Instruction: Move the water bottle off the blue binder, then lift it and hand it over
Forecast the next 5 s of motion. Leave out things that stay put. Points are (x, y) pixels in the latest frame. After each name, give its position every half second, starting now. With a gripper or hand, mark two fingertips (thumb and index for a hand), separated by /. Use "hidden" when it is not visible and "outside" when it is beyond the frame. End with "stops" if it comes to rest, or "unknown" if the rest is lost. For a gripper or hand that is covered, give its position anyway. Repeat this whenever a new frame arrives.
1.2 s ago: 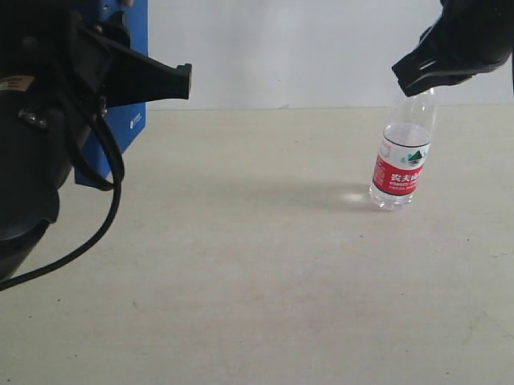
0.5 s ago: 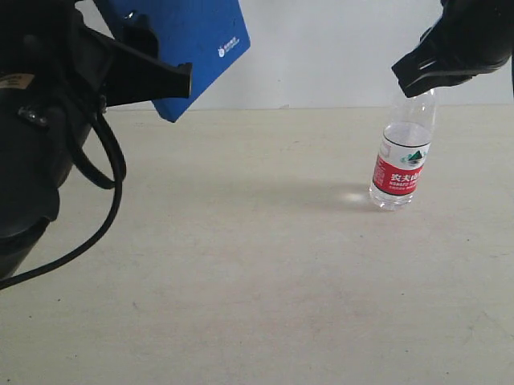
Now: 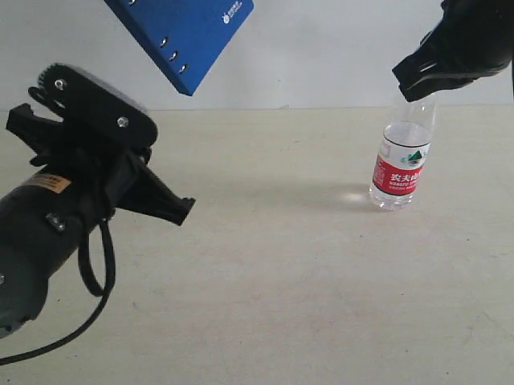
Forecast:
blue ring binder: (157, 0) (174, 0) (175, 0) (173, 2) (168, 9) (159, 22) (156, 35) (154, 49) (153, 62) (159, 58) (171, 49)
right gripper: (406, 99)/(395, 72) (408, 109)/(400, 82) (434, 53)/(428, 34) outside outside outside outside outside outside outside outside

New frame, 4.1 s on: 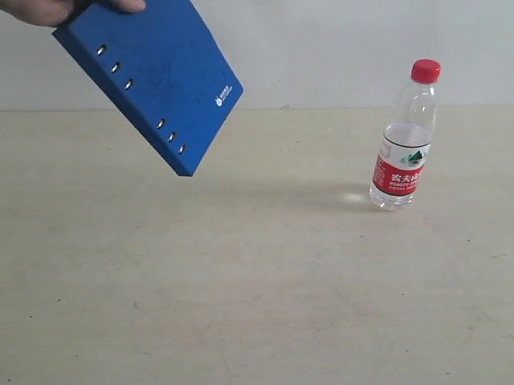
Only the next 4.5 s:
blue ring binder: (151, 65) (162, 56) (174, 47) (174, 37) (158, 34) (174, 55) (165, 71) (158, 62) (141, 51) (132, 45)
human hand: (143, 6)/(116, 12) outside outside outside outside (143, 3)/(119, 6) (137, 8)/(115, 20) (128, 1)/(107, 12) (103, 0)/(82, 4) (90, 0)/(68, 0)

